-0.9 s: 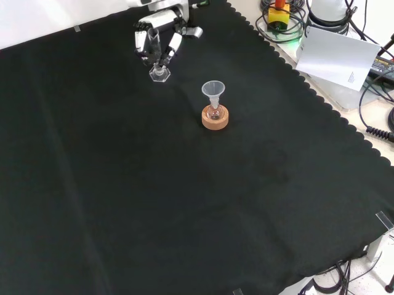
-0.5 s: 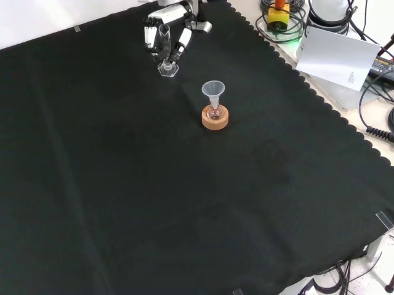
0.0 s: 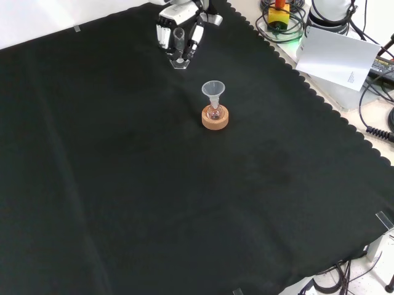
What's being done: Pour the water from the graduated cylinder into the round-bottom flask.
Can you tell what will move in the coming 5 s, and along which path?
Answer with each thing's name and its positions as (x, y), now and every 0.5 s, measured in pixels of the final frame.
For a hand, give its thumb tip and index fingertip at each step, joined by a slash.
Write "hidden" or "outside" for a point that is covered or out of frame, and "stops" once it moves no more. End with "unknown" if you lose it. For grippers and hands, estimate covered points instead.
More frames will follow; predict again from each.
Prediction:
clear graduated cylinder: (179, 49) (193, 48) (201, 52) (203, 56) stops
white and black robot hand: (185, 57)/(176, 55) (199, 57)/(190, 55) (208, 57)/(197, 61) (210, 61)/(199, 65) (210, 62)/(199, 67) (211, 62)/(199, 67) (211, 62)/(199, 66) (209, 60)/(199, 66) stops

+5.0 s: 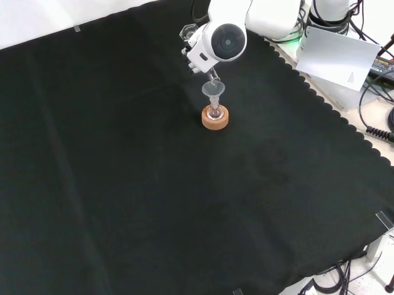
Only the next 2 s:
clear graduated cylinder: (202, 57) (201, 55) (199, 53) (196, 51) (194, 49)
white and black robot hand: (209, 58)/(198, 63) (207, 57)/(197, 62) (206, 55)/(196, 60) (203, 53)/(193, 57) (201, 52)/(191, 56)

